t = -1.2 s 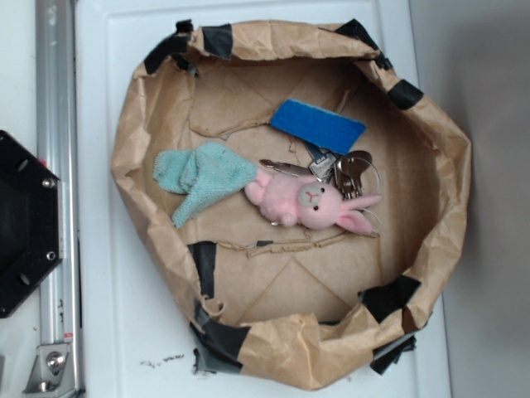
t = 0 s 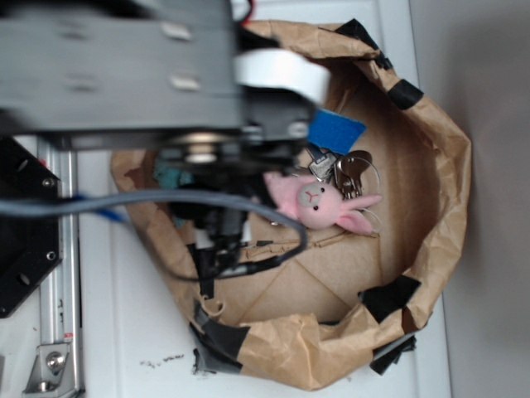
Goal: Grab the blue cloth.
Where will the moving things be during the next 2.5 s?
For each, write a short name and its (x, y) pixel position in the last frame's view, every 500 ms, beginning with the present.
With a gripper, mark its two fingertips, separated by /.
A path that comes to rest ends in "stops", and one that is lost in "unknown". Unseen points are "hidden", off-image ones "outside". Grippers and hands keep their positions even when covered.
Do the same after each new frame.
light blue cloth: (202, 177) hidden (202, 177) (203, 174) (205, 169) (212, 159)
black robot gripper: (225, 235)/(235, 121) (223, 234)/(232, 138) (202, 225)/(214, 137) (203, 201)/(214, 141) (206, 176)/(210, 158) (204, 167)/(208, 148)

